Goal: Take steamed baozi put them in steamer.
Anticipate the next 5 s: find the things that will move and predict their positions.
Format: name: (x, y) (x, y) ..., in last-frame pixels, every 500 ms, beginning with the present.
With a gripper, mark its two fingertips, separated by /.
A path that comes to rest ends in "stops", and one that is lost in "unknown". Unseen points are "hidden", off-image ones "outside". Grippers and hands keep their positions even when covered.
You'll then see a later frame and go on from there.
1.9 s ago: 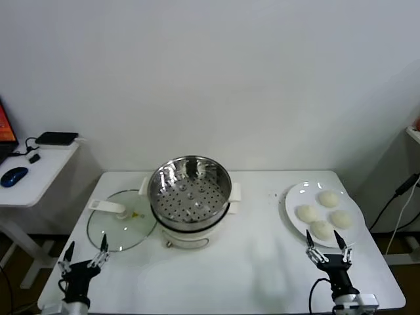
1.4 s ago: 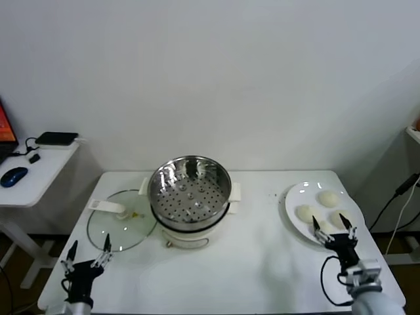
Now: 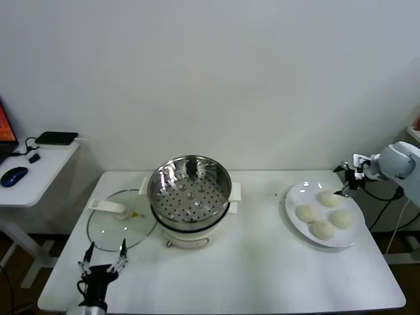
white baozi: (328, 199) (328, 199) (328, 199) (328, 199) (328, 199) (328, 198) (327, 194) (319, 177) (283, 148) (230, 142) (198, 161)
robot's left gripper: (93, 240)/(123, 237) (93, 243)/(123, 240) (94, 246)/(124, 243) (95, 247)/(125, 244) (95, 248)/(124, 244) (95, 248)/(124, 244) (94, 248)/(123, 244) (91, 248)/(121, 244) (89, 246)/(119, 242) (86, 246)/(116, 241) (85, 245)/(116, 240)
robot's right gripper: (339, 172)/(338, 193) (337, 179)/(340, 199) (330, 185)/(333, 205) (331, 186)/(333, 206) (332, 187)/(334, 207) (331, 189)/(331, 206) (331, 185)/(332, 201) (323, 163)/(326, 180) (279, 134)/(286, 151) (219, 130)/(232, 146) (189, 154)/(205, 166)

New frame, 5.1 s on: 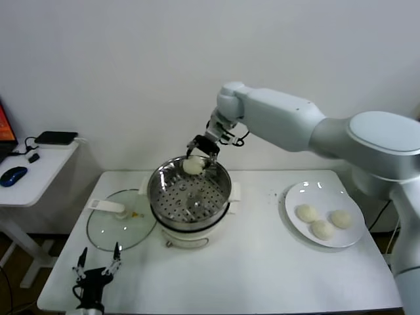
white baozi: (193, 165) (192, 173) (194, 177) stops
white baozi: (306, 213) (306, 213) (306, 213) (306, 213) (306, 213) (306, 213) (306, 213) (306, 213) (307, 213) (301, 203) (291, 188)
robot's right gripper: (187, 159)/(203, 170) (187, 165)/(202, 175) (185, 162)/(204, 175) (207, 139)/(223, 157) (273, 146)/(281, 167) (306, 178)/(312, 199) (311, 197)/(316, 218) (307, 199)/(312, 220) (308, 201)/(313, 221) (308, 203)/(311, 218) (299, 185)/(302, 199)

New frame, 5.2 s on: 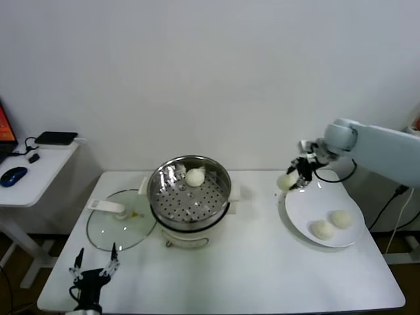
white baozi: (287, 182) (231, 169) (193, 166) (183, 177) (174, 187) (173, 192) stops
robot's right gripper: (285, 170)/(288, 186) (232, 147)/(233, 164) (184, 159)/(185, 176) (175, 174)/(177, 191) (174, 178)/(175, 194) (178, 171)/(178, 193) (225, 155)/(229, 177) (300, 174)/(306, 196) (329, 201)/(336, 224) (330, 212)/(336, 235) (326, 217)/(332, 239)

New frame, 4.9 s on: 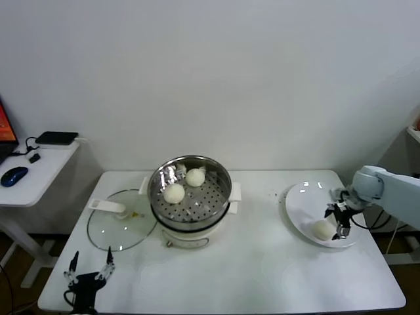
white baozi: (322, 230) (322, 230) (316, 220) (285, 187) (232, 173) (199, 194) (191, 208) (194, 210) stops
robot's right gripper: (327, 216)/(333, 239) (322, 218)/(328, 238) (319, 214)/(324, 231) (284, 173)/(291, 190) (223, 161)/(237, 178) (192, 184)/(211, 195) (183, 200)/(204, 208) (182, 201)/(205, 208) (192, 185)/(217, 196) (259, 162)/(276, 181) (312, 179)/(325, 199)

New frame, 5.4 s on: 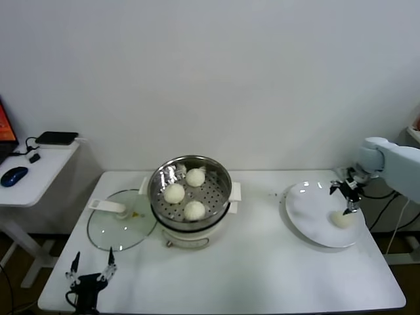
white baozi: (341, 219) (341, 219) (341, 219) (341, 218) (327, 190) (274, 165) (230, 168) (221, 176) (212, 184) (211, 187) (211, 190)
robot's right gripper: (331, 192)/(343, 212) (342, 202)/(353, 224) (341, 205)/(351, 226) (341, 209)/(348, 225) (331, 186)/(336, 201) (283, 157)/(285, 173) (238, 157)/(239, 173) (213, 169)/(215, 185) (214, 175)/(216, 191) (214, 176)/(217, 192) (214, 171)/(218, 192)

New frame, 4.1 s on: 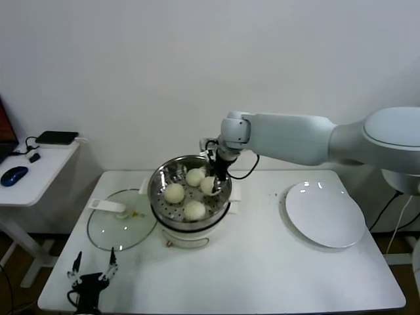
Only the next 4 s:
robot's right gripper: (213, 176)/(215, 191) (214, 176)/(217, 192) (215, 170)/(219, 191) (227, 148)/(225, 171) (244, 136)/(231, 156) (272, 146)/(250, 160) (308, 198)/(281, 201) (318, 233)/(289, 234) (317, 240)/(288, 241)

